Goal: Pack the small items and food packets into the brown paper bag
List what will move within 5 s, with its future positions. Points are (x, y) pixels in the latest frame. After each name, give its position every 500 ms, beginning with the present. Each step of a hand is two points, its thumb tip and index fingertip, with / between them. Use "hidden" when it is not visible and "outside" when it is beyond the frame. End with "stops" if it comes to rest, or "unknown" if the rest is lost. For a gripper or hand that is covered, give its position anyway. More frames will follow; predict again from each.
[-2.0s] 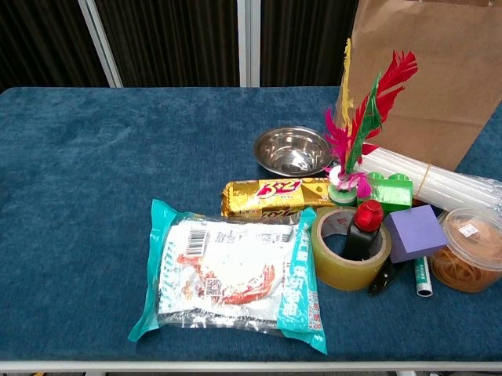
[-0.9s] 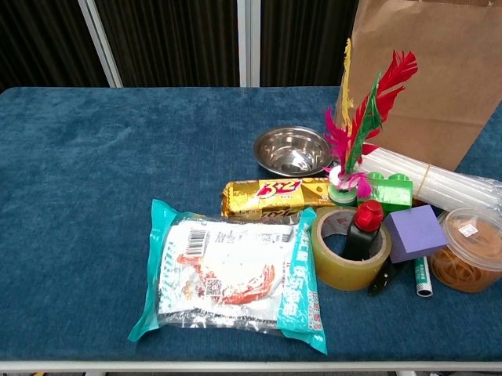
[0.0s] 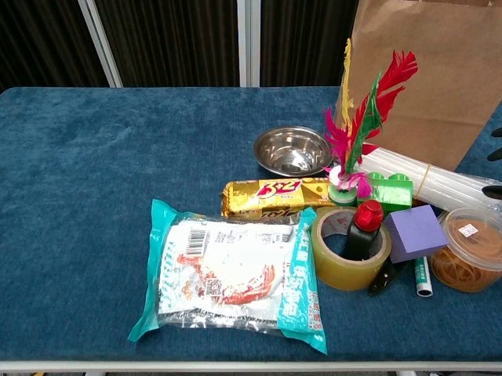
wrapped bundle of white straws: (433, 182) (433, 182) (431, 184) (450, 162) (485, 108) (499, 28) hidden hidden hidden hidden hidden
purple cube: (414, 233) (414, 233) (415, 239) (417, 243) stops
black and silver robot hand: (482, 190)/(487, 158) (457, 196)/(460, 169) (448, 193)/(457, 175) (453, 186)/(466, 169) outside outside outside outside outside outside outside

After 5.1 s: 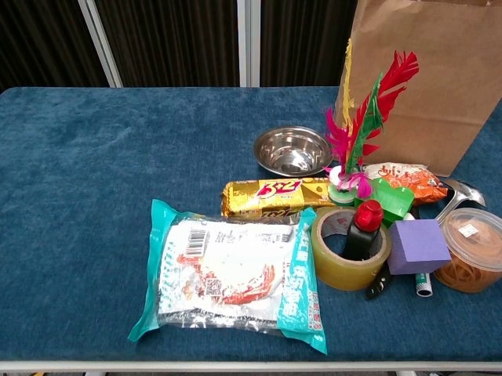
clear jar of rubber bands: (471, 250) (471, 250) (471, 250) (471, 250) (471, 250) (470, 248) (471, 210) (472, 157) hidden hidden hidden
black and silver robot hand: outside outside (500, 168)/(470, 65) (500, 238)/(455, 145) (500, 271)/(440, 188) (500, 275)/(433, 194) (499, 234)/(439, 157) (500, 179)/(449, 109) outside outside outside

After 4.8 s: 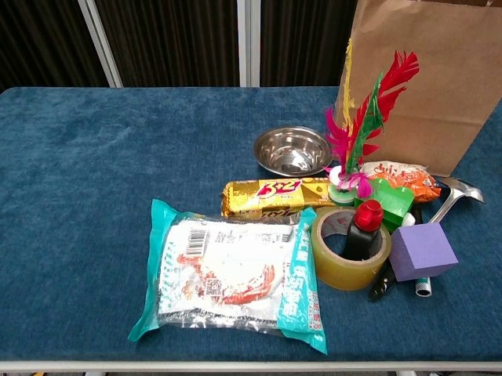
purple cube: (422, 251) (422, 251) (422, 251) (422, 251) (422, 251) (422, 251) (422, 251) (422, 251) (422, 251) (424, 240) (466, 99)
green toy brick: (385, 203) (385, 203) (385, 203) (385, 203) (385, 203) (385, 203) (385, 203) (387, 204) (389, 206) (388, 203) (387, 191)
black and silver robot hand: outside outside outside outside (500, 182)/(422, 72) (486, 261)/(420, 164) (467, 275)/(415, 179) (454, 285)/(407, 196) (439, 283)/(405, 215) (431, 261)/(413, 217) (480, 122)/(464, 66)

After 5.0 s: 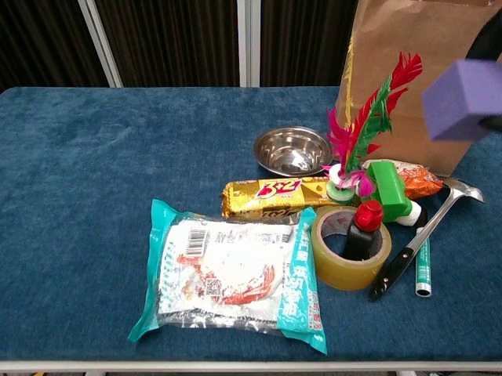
purple cube: (466, 99) hidden hidden (468, 2) hidden hidden hidden hidden hidden hidden hidden
black and silver robot hand: (480, 122)/(464, 66) outside outside outside outside outside outside (490, 214)/(453, 143) (447, 208)/(413, 134) (411, 216)/(378, 135) (400, 223)/(371, 147)

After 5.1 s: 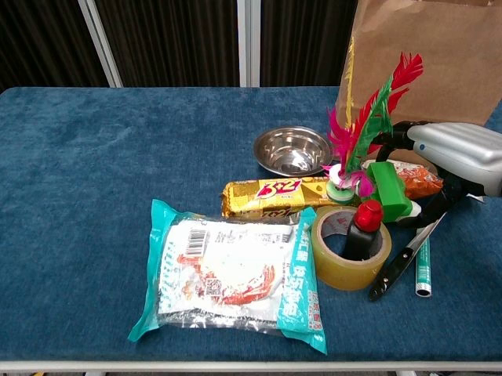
green toy brick: (387, 191) (387, 191) (390, 192) (401, 150) (442, 52) hidden hidden hidden hidden hidden hidden
black and silver robot hand: (398, 223)/(370, 149) (398, 222)/(371, 162) (397, 216)/(375, 164) (409, 175)/(396, 116) (449, 85)/(450, 2) outside outside outside outside outside outside

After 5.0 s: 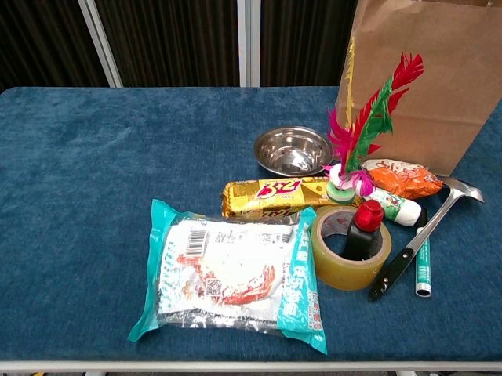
steel ladle with black handle: (428, 230) (428, 230) (428, 230) (428, 230) (428, 230) (428, 230) (428, 230) (429, 231) (432, 233) (431, 232) (438, 237)
black and silver robot hand: outside (500, 129)/(472, 49) (434, 182)/(402, 111) (425, 190)/(391, 127) (442, 201)/(400, 146) (467, 212)/(414, 162) (481, 229)/(429, 188) (476, 237)/(433, 206) (460, 236)/(431, 220) (449, 228)/(431, 219) (449, 228)/(440, 219)

